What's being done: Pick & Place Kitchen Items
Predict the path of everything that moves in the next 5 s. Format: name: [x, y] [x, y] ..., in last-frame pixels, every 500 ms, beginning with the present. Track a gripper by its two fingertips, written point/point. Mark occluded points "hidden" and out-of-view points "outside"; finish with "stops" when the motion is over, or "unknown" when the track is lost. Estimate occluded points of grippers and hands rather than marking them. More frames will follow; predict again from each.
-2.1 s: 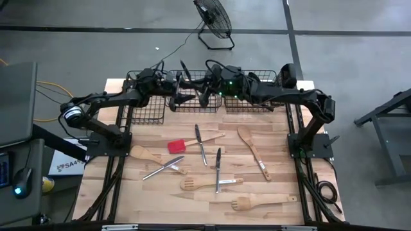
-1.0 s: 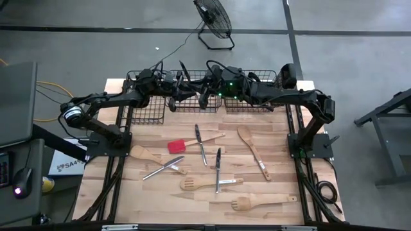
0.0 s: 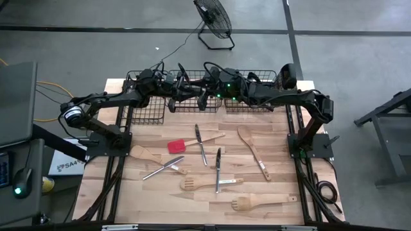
silver table knife: [188, 81] [186, 76] [188, 78] [189, 80] [190, 83] [192, 88] [194, 91] [195, 95] stops
robot's left gripper: [197, 93]/[197, 94] [192, 86]/[192, 87] [185, 88]/[185, 89] [180, 87]/[181, 89] [182, 92]/[183, 93] [181, 95]/[182, 97] [184, 101]/[185, 102] [185, 103]/[185, 104] [185, 101]/[187, 103] [187, 92]/[188, 94] [184, 87]/[185, 90]
robot's right gripper: [189, 87]/[191, 83] [202, 84]/[206, 78] [222, 83]/[227, 78] [234, 82]/[239, 77] [244, 77]/[250, 73] [253, 82]/[259, 77] [253, 82]/[259, 78] [252, 82]/[259, 78] [252, 82]/[259, 78] [253, 83]/[259, 79] [255, 87]/[261, 83]

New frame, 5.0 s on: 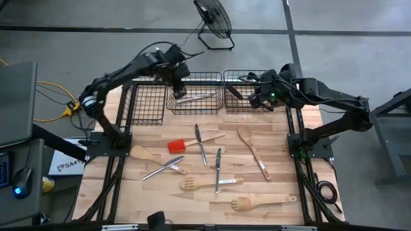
robot's left gripper: [184, 87]/[185, 90] [174, 102]/[175, 105] [166, 113]/[166, 117] [166, 118]/[165, 121] stops
robot's right gripper: [255, 87]/[261, 83] [246, 104]/[252, 101] [234, 131]/[239, 130] [225, 156]/[231, 154] [218, 168]/[224, 167] [216, 171]/[223, 171] [215, 172]/[221, 172] [218, 174]/[222, 174] [219, 175]/[223, 175] [221, 175]/[222, 175] [219, 170]/[220, 170]

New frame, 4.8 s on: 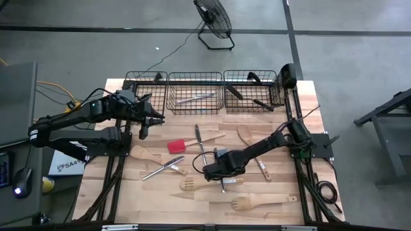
silver table knife: [219, 169] [219, 160] [219, 152] [219, 139] [214, 123] [211, 110] [206, 95] [200, 79] [195, 76] [191, 77] [188, 78]
robot's left gripper: [165, 118]/[165, 121] [165, 117]/[165, 121] [165, 117]/[165, 121] [165, 117]/[165, 121] [165, 117]/[165, 120] [170, 116]/[170, 120] [178, 111]/[179, 115] [187, 96]/[187, 100] [194, 90]/[192, 94] [197, 86]/[194, 94] [202, 92]/[197, 101]
robot's right gripper: [220, 173]/[221, 172] [219, 168]/[220, 168] [222, 159]/[223, 159] [221, 141]/[222, 140] [216, 127]/[217, 127] [212, 116]/[213, 115] [211, 99]/[212, 98] [201, 83]/[202, 83] [195, 80]/[195, 79] [191, 81]/[192, 80] [189, 83]/[189, 83]

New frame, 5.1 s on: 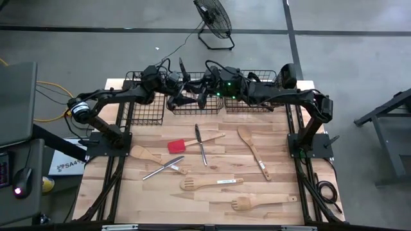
silver table knife: [187, 79] [187, 79] [187, 78] [187, 76] [188, 80] [189, 83] [188, 80] [190, 85] [192, 89] [195, 89] [198, 90]
robot's left gripper: [201, 93]/[196, 101] [197, 93]/[195, 95] [196, 93]/[195, 95] [194, 89]/[193, 90] [191, 86]/[191, 87] [190, 89]/[190, 90] [182, 87]/[183, 89] [181, 93]/[181, 94] [181, 97]/[181, 99] [181, 99]/[182, 101] [187, 101]/[187, 102]
robot's right gripper: [189, 84]/[189, 83] [189, 84]/[189, 83] [189, 84]/[190, 83] [203, 88]/[207, 84] [220, 97]/[224, 93] [224, 106]/[228, 102] [233, 113]/[237, 110] [235, 119]/[239, 116] stops

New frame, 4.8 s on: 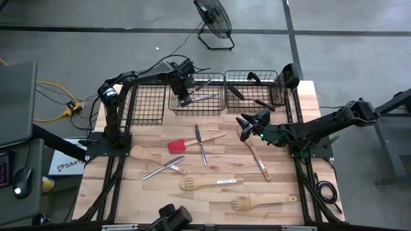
silver table knife: [197, 89] [198, 93] [199, 98] [200, 103] stops
robot's left gripper: [186, 99]/[186, 101] [188, 105]/[189, 106] [187, 104]/[188, 106] [188, 100]/[189, 102] [187, 91]/[188, 94] [180, 103]/[181, 106] [180, 123]/[179, 126] [192, 138]/[186, 145] [202, 145]/[196, 150] [203, 144]/[195, 148] [206, 145]/[198, 149]
robot's right gripper: [236, 118]/[240, 115] [236, 118]/[240, 115] [236, 118]/[240, 115] [236, 118]/[240, 115] [236, 119]/[240, 116] [236, 120]/[239, 117] [235, 123]/[238, 119] [234, 127]/[237, 123] [233, 134]/[234, 130] [242, 128]/[244, 123] [246, 128]/[247, 123]

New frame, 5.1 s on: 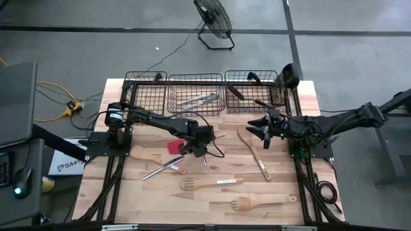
silver table knife: [201, 144] [201, 144] [200, 145] [199, 145] [198, 141] [203, 127] [198, 101] [197, 93] [196, 93] [196, 96] [196, 98]
robot's left gripper: [206, 146]/[199, 149] [205, 147]/[199, 150] [202, 146]/[199, 148] [199, 147]/[198, 148] [203, 143]/[202, 144] [209, 130]/[208, 131] [206, 99]/[206, 100] [200, 83]/[201, 84] [200, 91]/[201, 91] [200, 94]/[201, 95] [198, 96]/[198, 97]

